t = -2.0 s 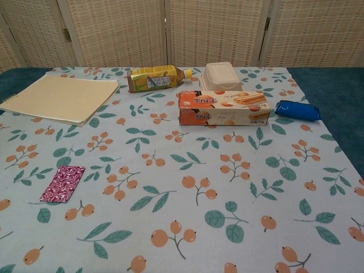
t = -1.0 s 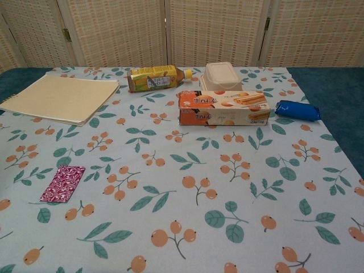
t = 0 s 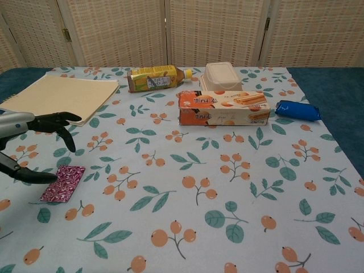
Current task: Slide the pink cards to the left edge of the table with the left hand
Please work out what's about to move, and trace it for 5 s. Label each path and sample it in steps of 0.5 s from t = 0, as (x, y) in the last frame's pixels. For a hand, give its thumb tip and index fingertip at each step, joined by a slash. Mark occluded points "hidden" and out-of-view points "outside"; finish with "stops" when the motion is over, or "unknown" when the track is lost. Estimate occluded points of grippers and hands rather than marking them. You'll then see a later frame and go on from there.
pink patterned card: (63, 184) (63, 184) (61, 184) (56, 184) (29, 181) (24, 181) (24, 181) (18, 181) (13, 181) stops
pink patterned card: hidden hidden hidden (60, 184) (45, 183) (44, 183) (44, 183) (36, 183) (31, 182) stops
left hand: (57, 178)/(74, 151) (63, 199)/(76, 169) (60, 209)/(71, 180) (52, 211)/(63, 184) (23, 207)/(32, 183) (23, 198)/(30, 174) (43, 205)/(50, 180) (36, 205)/(42, 181) (29, 203)/(35, 179) (18, 200)/(23, 179) (3, 194)/(4, 171)

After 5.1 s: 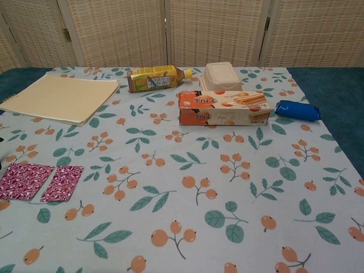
pink patterned card: (12, 181) (12, 181) (7, 181) (2, 176) (1, 173) stops
pink patterned card: (62, 184) (62, 184) (62, 184) (62, 184) (62, 184) (62, 184) (62, 184) (63, 185) (64, 185) (44, 175) (15, 161)
left hand: (0, 192)/(1, 169) (30, 202)/(35, 179) (19, 203)/(24, 181) (5, 199)/(9, 178) (10, 193)/(21, 165) (29, 199)/(52, 161) (47, 204)/(72, 164) (51, 204)/(73, 168) (53, 204)/(75, 167) (30, 192)/(49, 157) (0, 177)/(17, 146)

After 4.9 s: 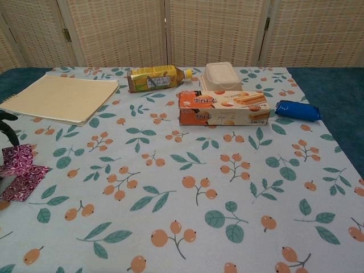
pink patterned card: (25, 183) (25, 183) (25, 183) (25, 183) (25, 183) (25, 183) (25, 183) (25, 183) (25, 183) (26, 180) (9, 168)
pink patterned card: (15, 161) hidden (1, 171) stops
left hand: (0, 177)/(17, 146) outside outside outside outside (0, 189)/(3, 151) (7, 198)/(32, 157) (13, 203)/(42, 161) (16, 203)/(41, 164) (14, 198)/(37, 163) (2, 184)/(12, 153)

